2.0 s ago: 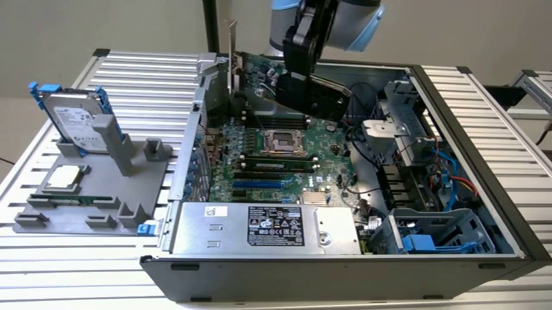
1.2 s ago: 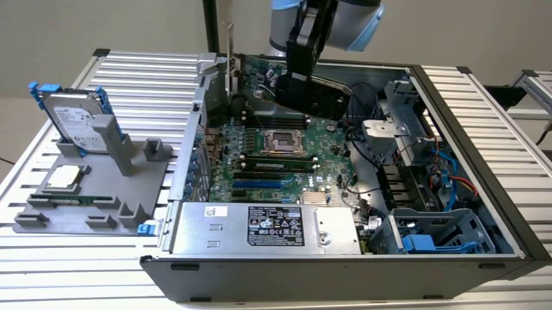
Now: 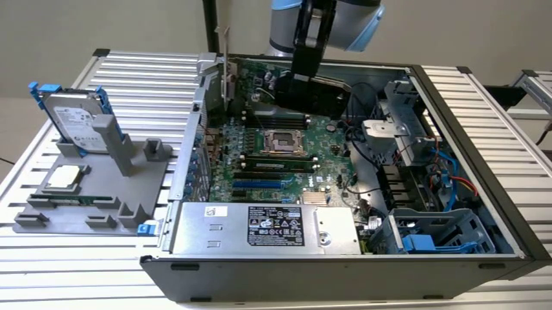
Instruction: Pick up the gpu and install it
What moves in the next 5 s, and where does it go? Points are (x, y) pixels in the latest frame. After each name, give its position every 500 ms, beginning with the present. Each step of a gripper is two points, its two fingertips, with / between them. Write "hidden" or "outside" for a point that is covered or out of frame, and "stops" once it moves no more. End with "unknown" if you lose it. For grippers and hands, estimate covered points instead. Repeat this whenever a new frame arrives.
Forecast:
graphics card with black cooler: (286, 87) (286, 88) (285, 89) (285, 90) (285, 91) (285, 91) (287, 94) (290, 97) (292, 99) stops
gripper: (299, 90)/(299, 90) (299, 90)/(299, 90) (298, 90)/(298, 90) (298, 90)/(298, 90) (298, 91)/(298, 91) (298, 91)/(298, 91) (301, 94)/(301, 94) (304, 97)/(304, 97) stops

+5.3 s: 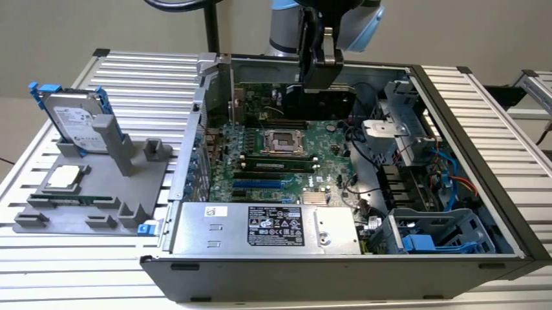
graphics card with black cooler: (293, 102) (293, 102) (293, 103) (293, 105) (292, 108) (292, 110) (292, 113) (292, 115) (292, 117) (291, 120) (291, 122)
gripper: (306, 101)/(306, 101) (306, 101)/(306, 101) (305, 102)/(305, 102) (305, 104)/(305, 104) (305, 107)/(305, 107) (304, 110)/(304, 110) (304, 112)/(304, 112) (304, 114)/(304, 114) (304, 117)/(304, 117) stops

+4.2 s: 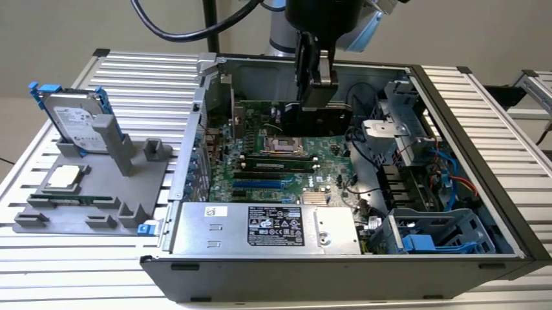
graphics card with black cooler: (292, 118) (291, 121) (291, 123) (291, 126) (291, 128) (290, 130) (290, 133) (290, 135) (289, 137) stops
gripper: (304, 118)/(304, 118) (304, 118)/(304, 118) (303, 122)/(303, 122) (302, 125)/(302, 125) (302, 128)/(302, 128) (302, 129)/(302, 129) (301, 131)/(301, 131) (301, 134)/(301, 134) (300, 137)/(300, 137) stops

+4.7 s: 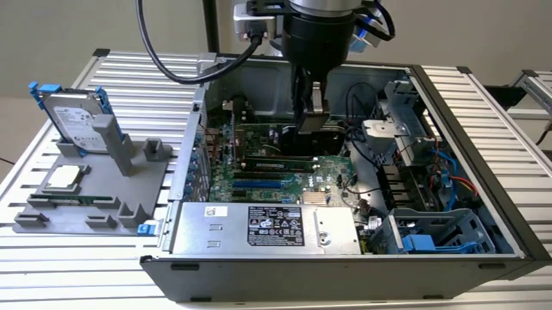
graphics card with black cooler: (289, 139) (289, 139) (288, 139) (288, 139) (288, 139) (287, 139) (285, 139) (284, 139) (281, 141) stops
gripper: (299, 139)/(299, 139) (299, 137)/(299, 137) (299, 138)/(299, 138) (299, 138)/(299, 138) (299, 138)/(299, 138) (298, 137)/(298, 137) (297, 137)/(297, 137) (295, 139)/(295, 139) (292, 141)/(292, 141) stops

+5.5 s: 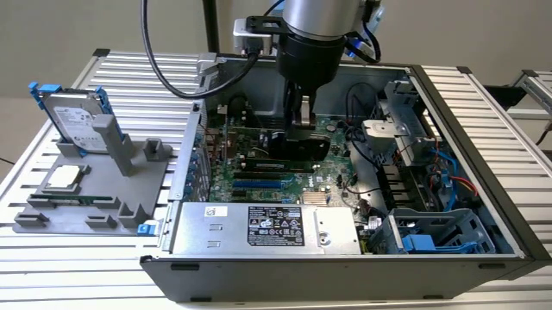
graphics card with black cooler: (277, 145) (276, 148) (276, 152) (275, 155) (274, 157) (272, 159) (271, 160) (270, 160) (269, 161) (267, 162) (263, 163)
gripper: (288, 145)/(288, 145) (287, 149)/(287, 149) (286, 152)/(286, 152) (285, 156)/(285, 156) (285, 158)/(285, 158) (283, 160)/(283, 160) (281, 161)/(281, 161) (281, 161)/(281, 161) (280, 161)/(280, 161) (277, 163)/(277, 163) (274, 164)/(274, 164)

